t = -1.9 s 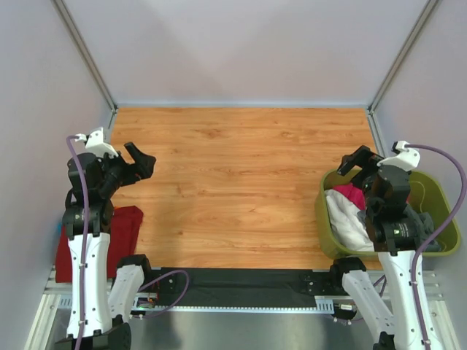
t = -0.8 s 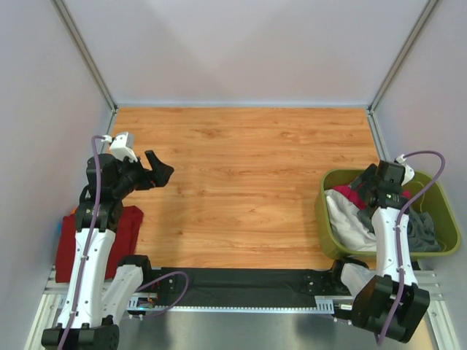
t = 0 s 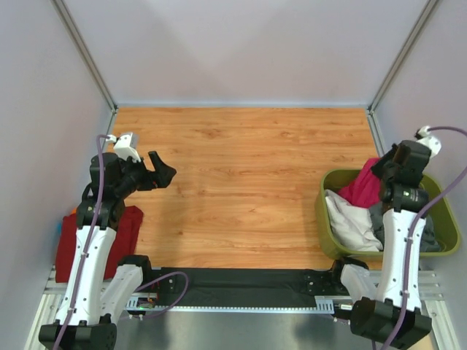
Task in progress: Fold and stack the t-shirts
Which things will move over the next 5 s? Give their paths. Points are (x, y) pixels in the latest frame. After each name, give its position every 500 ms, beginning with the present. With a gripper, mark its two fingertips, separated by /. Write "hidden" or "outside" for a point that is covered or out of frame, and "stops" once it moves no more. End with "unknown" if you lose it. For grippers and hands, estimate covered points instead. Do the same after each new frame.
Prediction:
pink t-shirt: (366, 185) (360, 136) (299, 163) (273, 169) (280, 173) (287, 177) (292, 179) (295, 180) (291, 175) (210, 131) (175, 153)
robot's left gripper: (153, 172)/(175, 170) (156, 169)/(177, 169) (157, 168)/(178, 168) (169, 166)/(188, 167) (213, 168)/(229, 175) (244, 170)/(244, 170) (229, 167)/(245, 179) (240, 183)/(254, 196) (252, 172)/(252, 172) (129, 78)/(129, 78) (161, 86)/(161, 86)
robot's right gripper: (379, 162)/(379, 162) (382, 75)/(382, 75) (261, 109)/(261, 109) (217, 135)/(217, 135) (238, 134)/(238, 134) (252, 140)/(252, 140) (268, 136)/(268, 136) (267, 138)/(268, 138) (273, 132)/(273, 132) (234, 91)/(235, 91) (244, 133)/(244, 133)

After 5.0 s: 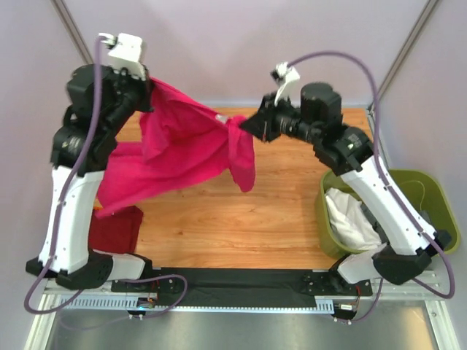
pink t-shirt: (174, 151) (213, 204) (209, 204) (208, 203) (208, 203) (208, 203) (208, 203) (208, 203) (208, 203) (206, 184) (210, 142)
robot's left gripper: (154, 81)/(154, 81) (232, 131)/(250, 144) (143, 153)/(167, 145) (134, 171)/(150, 158) (138, 163)/(149, 151) (144, 161)/(149, 156) (147, 160)/(147, 160) (147, 160)/(147, 160) (146, 162)/(146, 162) (139, 133)/(139, 133) (104, 82)/(104, 82)
robot's right gripper: (243, 124)/(243, 124) (271, 198)/(290, 199) (260, 168)/(283, 166) (232, 161)/(251, 158) (225, 158)/(244, 156) (214, 161)/(233, 157) (211, 166)/(228, 162) (214, 163)/(227, 160) (222, 160)/(222, 160) (254, 106)/(254, 106) (287, 62)/(287, 62)

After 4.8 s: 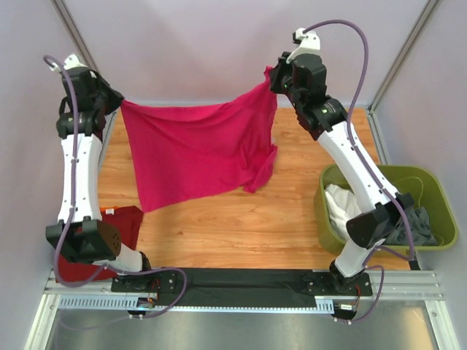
pink t-shirt: (203, 144) (226, 136) (236, 147) (220, 179) (215, 168) (224, 151) (236, 135) (245, 124) (235, 145) (225, 187) (223, 185)
robot's left gripper: (119, 94)/(119, 94) (80, 81)/(80, 81) (67, 94)/(67, 94) (97, 113)/(97, 113) (123, 118)/(123, 118) (132, 103)/(132, 103) (140, 107)/(140, 107) (113, 72)/(113, 72) (58, 97)/(58, 97) (123, 134)/(123, 134) (143, 128)/(143, 128)
robot's right gripper: (272, 71)/(272, 71) (354, 47)/(354, 47) (399, 63)/(399, 63) (341, 82)/(341, 82) (292, 94)/(292, 94) (281, 79)/(281, 79) (310, 52)/(310, 52) (337, 50)/(337, 50) (423, 68)/(423, 68) (319, 116)/(319, 116) (300, 117)/(300, 117)

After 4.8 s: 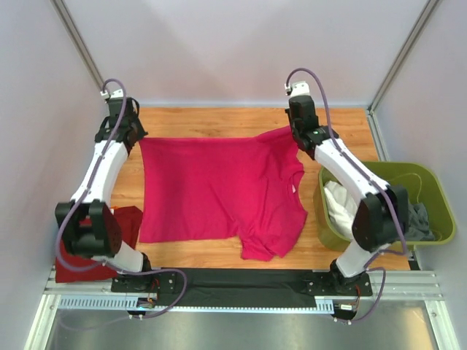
pink t-shirt: (222, 191) (225, 172) (229, 147) (232, 108) (222, 125) (218, 126) (216, 121) (216, 123) (218, 124) (224, 130) (226, 154)
robot's left gripper: (137, 133)/(137, 133) (149, 115)/(149, 115) (134, 95)/(134, 95) (101, 75)/(101, 75) (80, 70)/(80, 70) (85, 73)/(85, 73) (79, 65)/(79, 65) (83, 69)/(83, 69) (84, 72)/(84, 72) (77, 83)/(77, 83) (57, 112)/(57, 112)
robot's right gripper: (304, 121)/(304, 121) (294, 102)/(294, 102) (309, 73)/(309, 73) (359, 46)/(359, 46) (355, 48)/(355, 48) (350, 53)/(350, 53) (345, 53)/(345, 53) (350, 53)/(350, 53) (349, 55)/(349, 55) (368, 62)/(368, 62) (387, 86)/(387, 86)

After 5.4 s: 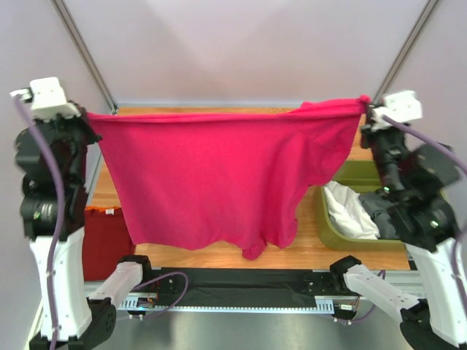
pink t-shirt: (220, 174) (229, 187) (226, 173) (228, 162) (233, 149) (222, 136) (211, 140) (210, 170) (217, 185) (227, 149) (223, 139)
robot's left gripper: (83, 106)/(83, 106) (136, 133)/(136, 133) (146, 112)/(146, 112) (150, 110)/(150, 110) (145, 102)/(145, 102) (114, 88)/(114, 88) (36, 100)/(36, 100) (80, 111)/(80, 111) (125, 132)/(125, 132) (117, 115)/(117, 115) (58, 120)/(58, 120)
robot's right gripper: (366, 101)/(366, 101) (317, 120)/(317, 120) (299, 103)/(299, 103) (297, 95)/(297, 95) (309, 74)/(309, 74) (343, 61)/(343, 61) (359, 61)/(359, 61) (353, 77)/(353, 77) (299, 118)/(299, 118) (319, 77)/(319, 77) (378, 84)/(378, 84)

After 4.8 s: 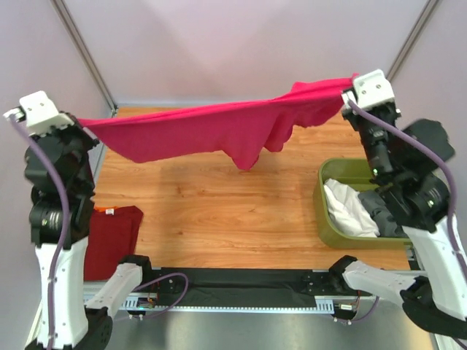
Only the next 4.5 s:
pink t-shirt: (225, 128) (220, 163) (218, 203) (226, 176) (229, 148) (213, 148) (224, 177) (225, 188) (225, 185) (227, 181)
robot's left gripper: (72, 115)/(72, 115) (45, 114)/(45, 114) (122, 146)/(122, 146) (132, 126)/(132, 126) (96, 116)/(96, 116) (20, 131)/(20, 131) (102, 122)/(102, 122) (142, 141)/(142, 141) (150, 124)/(150, 124) (155, 119)/(155, 119)
robot's right gripper: (363, 80)/(363, 80) (382, 86)/(382, 86) (314, 121)/(314, 121) (305, 106)/(305, 106) (348, 77)/(348, 77) (365, 75)/(365, 75) (342, 77)/(342, 77) (299, 128)/(299, 128) (295, 113)/(295, 113) (291, 109)/(291, 109)

